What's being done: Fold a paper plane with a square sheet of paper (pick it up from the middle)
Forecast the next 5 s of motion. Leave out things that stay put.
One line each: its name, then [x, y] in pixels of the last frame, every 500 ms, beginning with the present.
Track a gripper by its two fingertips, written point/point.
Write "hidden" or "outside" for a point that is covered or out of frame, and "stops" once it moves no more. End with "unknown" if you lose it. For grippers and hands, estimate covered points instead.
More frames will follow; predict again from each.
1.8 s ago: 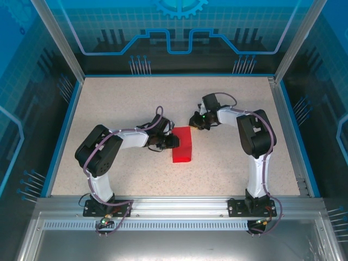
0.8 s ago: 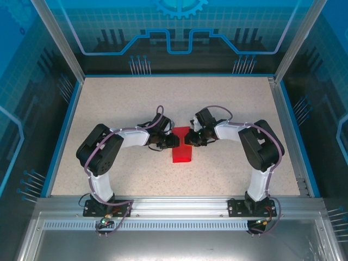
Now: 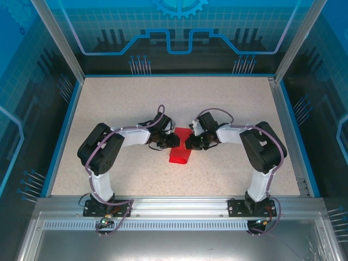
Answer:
robot's left gripper: [173, 146]/[177, 145] [173, 146]/[177, 146] [173, 146]/[177, 146] [173, 146]/[177, 146] [173, 146]/[177, 146] [173, 146]/[177, 146] [173, 146]/[177, 146] [172, 146]/[176, 146] [167, 146]/[173, 146] [156, 154]/[167, 152] [152, 163]/[162, 159]
robot's right gripper: [186, 148]/[187, 148] [187, 151]/[188, 151] [182, 153]/[183, 153] [182, 154]/[184, 154] [187, 161]/[188, 161] [183, 157]/[185, 157] [182, 163]/[183, 163] [190, 165]/[191, 165] [183, 144]/[185, 145] [180, 146]/[184, 146] [178, 155]/[183, 155]

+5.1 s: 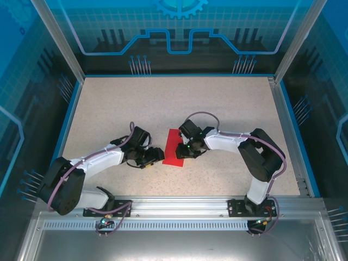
robot's left gripper: [153, 164]/[163, 159] [154, 161]/[164, 157] [159, 155]/[168, 151] [166, 153]/[172, 151] [165, 153]/[169, 152] [165, 153]/[169, 152] [165, 153]/[169, 152] [165, 153]/[169, 153] [167, 153]/[170, 152] stops
robot's right gripper: [179, 156]/[184, 156] [179, 158]/[185, 157] [179, 152]/[186, 153] [181, 150]/[188, 153] [180, 147]/[187, 150] [179, 142]/[187, 145] [180, 142]/[188, 145] [177, 141]/[186, 144] [174, 141]/[182, 144] [176, 145]/[182, 147] [178, 145]/[180, 146]

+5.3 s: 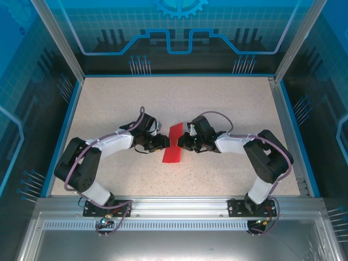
red folded paper: [174, 144] [170, 138] [169, 132] [169, 132] [169, 134] [169, 132] [169, 132] [169, 132] [169, 136] [171, 141] [175, 145]
robot's left gripper: [162, 148]/[169, 146] [154, 150]/[163, 145] [156, 149]/[163, 142] [155, 148]/[163, 141] [155, 146]/[162, 139] [158, 145]/[161, 141] [156, 148]/[160, 144] [157, 147]/[160, 144] [157, 146]/[158, 145] [161, 149]/[161, 149] [165, 153]/[165, 153]
robot's right gripper: [178, 144]/[178, 145] [174, 138]/[174, 139] [173, 133]/[173, 134] [173, 133]/[174, 134] [174, 135]/[174, 135] [173, 134]/[174, 134] [174, 133]/[174, 133] [173, 133]/[174, 133] [174, 136]/[174, 137] [175, 142]/[176, 143] [180, 142]/[186, 145]

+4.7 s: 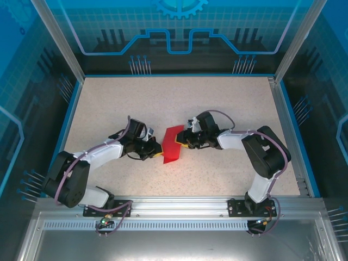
red folded paper: [172, 144] [176, 145] [181, 146] stops
robot's left gripper: [162, 152]/[162, 152] [167, 154]/[167, 154] [171, 153]/[172, 153] [174, 154]/[175, 154] [179, 153]/[180, 153] [181, 151]/[182, 151] [183, 151]/[184, 150] stops
robot's right gripper: [175, 141]/[179, 143] [184, 142]/[191, 144] [186, 143]/[191, 144] [188, 147]/[191, 147] [189, 147]/[191, 147] [188, 147]/[190, 147] [189, 146]/[191, 147] [189, 143]/[192, 144] stops

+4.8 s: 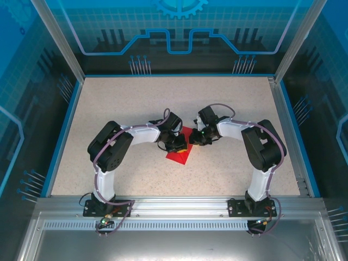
robot's left gripper: [185, 151]/[186, 150] [185, 151]/[186, 150] [185, 150]/[190, 148] [185, 150]/[192, 147] [186, 150]/[189, 149] [187, 150]/[187, 150] [187, 150]/[187, 150] [186, 149]/[186, 149] [183, 149]/[183, 149] stops
robot's right gripper: [190, 143]/[192, 144] [190, 143]/[193, 143] [194, 140]/[198, 141] [198, 148]/[201, 149] [193, 150]/[194, 151] [190, 153]/[191, 153] [189, 152]/[190, 152] [190, 152]/[191, 152] [190, 152]/[191, 152] [191, 151]/[192, 152] [184, 151]/[185, 152]

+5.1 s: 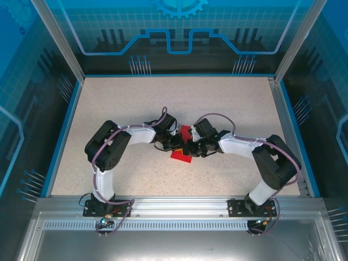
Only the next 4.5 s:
robot's right gripper: [183, 153]/[184, 153] [183, 154]/[184, 154] [185, 155]/[186, 155] [186, 155]/[187, 155] [187, 157]/[188, 157] [187, 157]/[188, 157] [186, 160]/[187, 160] [187, 161]/[188, 161] [188, 159]/[189, 160] [184, 154]/[185, 154]

